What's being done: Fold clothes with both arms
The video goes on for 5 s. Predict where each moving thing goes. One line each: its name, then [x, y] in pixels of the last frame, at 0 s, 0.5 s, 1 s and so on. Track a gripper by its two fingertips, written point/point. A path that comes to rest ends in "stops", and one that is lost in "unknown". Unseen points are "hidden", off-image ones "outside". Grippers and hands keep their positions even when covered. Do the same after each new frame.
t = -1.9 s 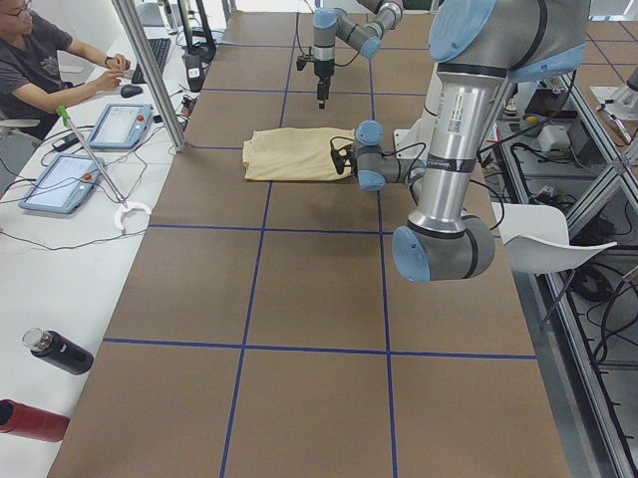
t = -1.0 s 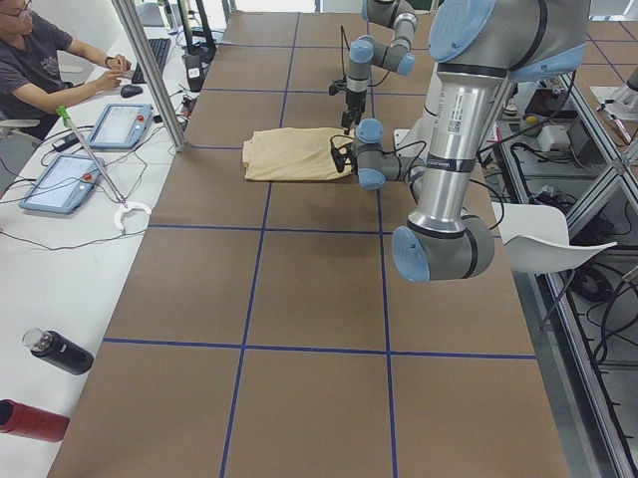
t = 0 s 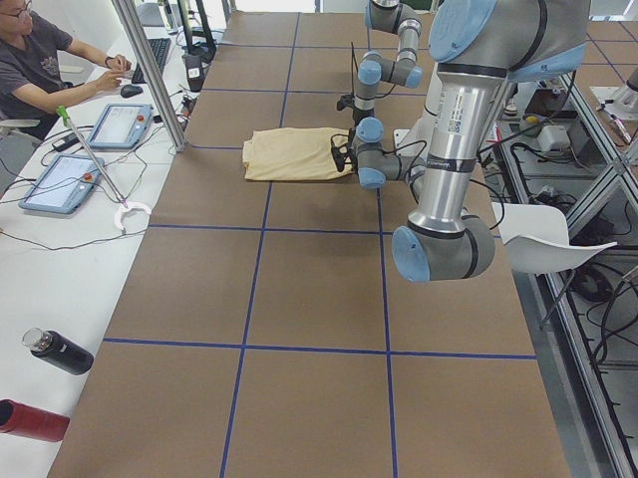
pale yellow garment: [300, 154] [300, 154] [301, 154] [301, 153] [313, 153] [321, 152] [317, 153] [309, 153] [301, 154] stops
robot's left gripper: [354, 170]/[353, 169] [354, 170]/[353, 169] [354, 170]/[354, 169] [354, 166]/[354, 166] [368, 158]/[368, 158] [383, 147]/[383, 147] [365, 142]/[365, 141] [329, 133]/[328, 132] [295, 144]/[295, 144] [285, 155]/[284, 155] [280, 161]/[280, 161]
robot's right gripper: [353, 148]/[363, 138] [353, 147]/[360, 140] [355, 144]/[355, 144] [355, 140]/[356, 140] [366, 132]/[366, 132] [375, 131]/[375, 131] [338, 113]/[338, 113] [308, 107]/[308, 107] [289, 116]/[289, 116] [276, 128]/[277, 128] [272, 132]/[272, 132]

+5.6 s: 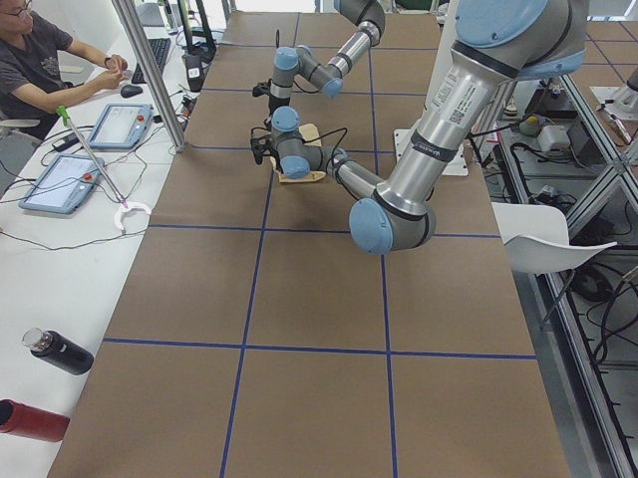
robot's left gripper: [279, 168]/[279, 167] [279, 169]/[278, 165] [275, 176]/[269, 154] [269, 179]/[265, 156] [266, 183]/[261, 159] [267, 187]/[262, 163] [266, 193]/[262, 169] [263, 195]/[260, 171] [251, 201]/[250, 176] [232, 215]/[231, 189] [224, 226]/[225, 201]
robot's right gripper: [273, 138]/[274, 137] [273, 138]/[275, 138] [264, 136]/[274, 129] [274, 142]/[281, 132] [285, 149]/[289, 138] [287, 154]/[286, 140] [273, 154]/[272, 139] [256, 146]/[256, 131] [250, 127]/[252, 113] [254, 93]/[257, 80] [260, 65]/[266, 54]

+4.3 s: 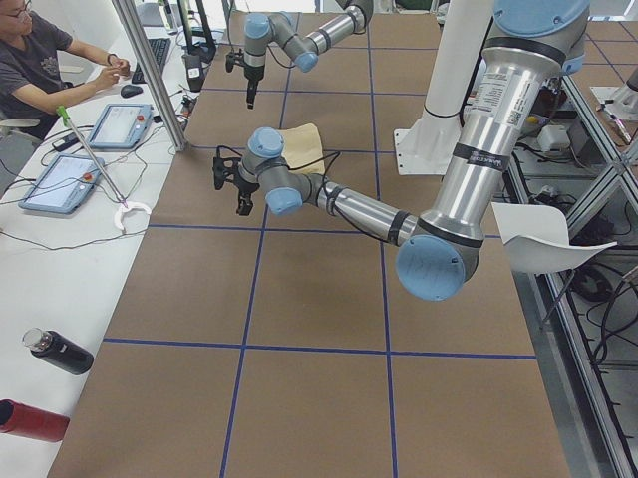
robot's left gripper: [241, 211]/[239, 185] [228, 220]/[229, 195] [217, 235]/[221, 209] [201, 271]/[213, 245] [182, 315]/[205, 288] [199, 355]/[225, 324] [256, 378]/[273, 342] [268, 378]/[283, 341] [267, 352]/[278, 316] [275, 356]/[285, 320] [277, 354]/[286, 318]
robot's right gripper: [251, 110]/[254, 97] [257, 75]/[262, 63] [264, 51]/[267, 39] [281, 26]/[280, 16] [303, 15]/[300, 7] [312, 11]/[310, 3] [326, 8]/outside stops

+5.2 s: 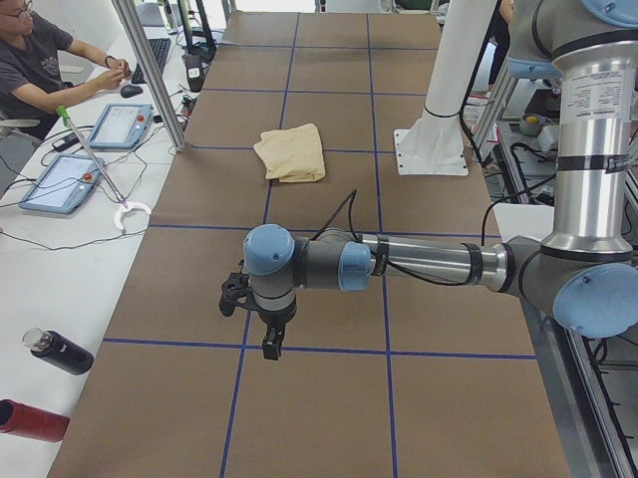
robot's left gripper: [276, 353]/[286, 317] [275, 351]/[285, 316] [276, 352]/[283, 316] [275, 351]/[280, 314] [274, 349]/[279, 313] [274, 349]/[279, 313] [273, 349]/[279, 313] [273, 348]/[279, 312] [275, 354]/[281, 317] [276, 366]/[281, 329] [276, 366]/[281, 329]

